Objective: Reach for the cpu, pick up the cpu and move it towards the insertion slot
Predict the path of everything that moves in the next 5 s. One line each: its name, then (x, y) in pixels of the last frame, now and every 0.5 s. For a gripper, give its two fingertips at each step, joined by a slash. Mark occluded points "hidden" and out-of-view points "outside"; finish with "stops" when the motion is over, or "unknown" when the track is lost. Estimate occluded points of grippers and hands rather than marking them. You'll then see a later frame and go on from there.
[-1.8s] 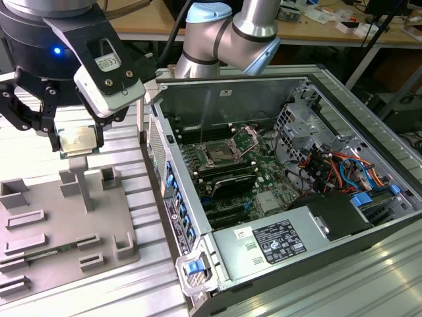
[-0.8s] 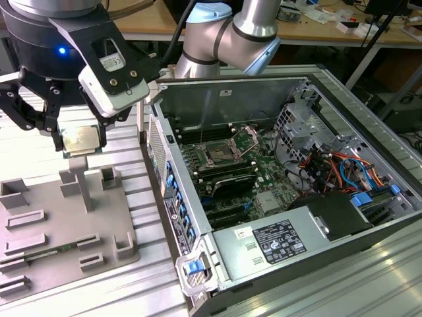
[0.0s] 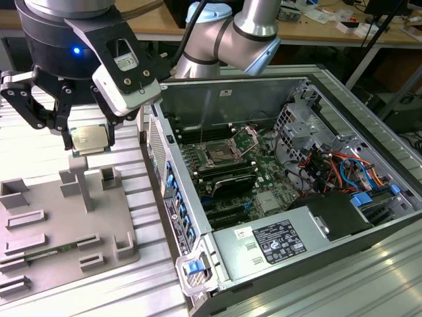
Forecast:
square silver CPU: (90, 139) (93, 139) (95, 139) (98, 138) (100, 138) (103, 138) (105, 138) (107, 137) (108, 137) (111, 137) (115, 137)
gripper: (109, 141)/(72, 145) (111, 140)/(75, 145) (114, 140)/(78, 144) (116, 140)/(80, 144) (118, 139)/(82, 144) (121, 139)/(85, 144) (124, 138)/(89, 143) (125, 138)/(90, 143) (125, 138)/(90, 143) (127, 138)/(92, 142) (131, 137)/(97, 142)

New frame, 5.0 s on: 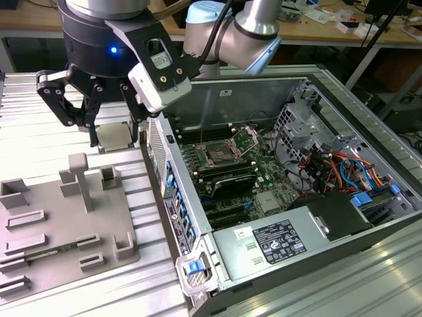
square silver CPU: (115, 137) (124, 136) (132, 136) (141, 135) (144, 135) (144, 135) (146, 135) (150, 135) (154, 134) (158, 134) (162, 133)
gripper: (131, 137)/(97, 142) (142, 136)/(108, 141) (154, 136)/(122, 140) (157, 136)/(125, 140) (157, 136)/(126, 140) (157, 136)/(126, 140) (160, 135)/(128, 140) (164, 135)/(133, 139) (170, 134)/(140, 138) (173, 134)/(143, 138) (175, 134)/(145, 138)

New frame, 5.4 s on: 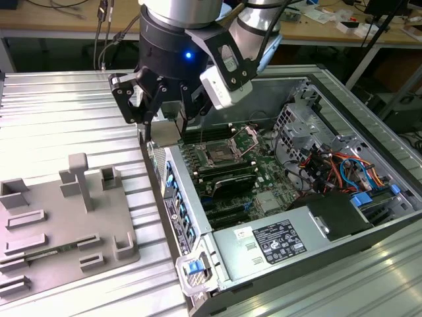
square silver CPU: (166, 133) (173, 133) (182, 133) (194, 133) (207, 132) (219, 131) (229, 129) (234, 127) (236, 123) (239, 120) (241, 116)
gripper: (178, 133)/(148, 138) (183, 133)/(154, 137) (192, 133)/(164, 137) (203, 133)/(176, 137) (218, 132)/(193, 136) (229, 131)/(205, 134) (238, 129)/(215, 133) (243, 129)/(220, 132) (245, 127)/(223, 131) (246, 123)/(224, 126) (247, 114)/(225, 117)

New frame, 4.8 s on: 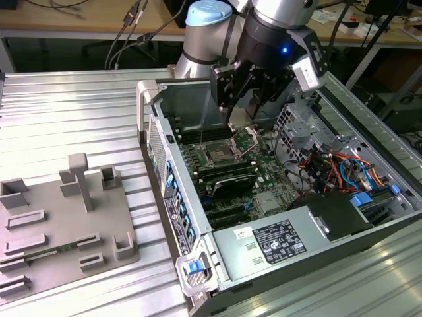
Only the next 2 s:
square silver CPU: (240, 118) (242, 113) (244, 107) (247, 102) (248, 98)
gripper: (247, 117)/(225, 120) (247, 110)/(226, 113) (250, 105)/(229, 107) (253, 101)/(233, 103) (254, 97)/(235, 99)

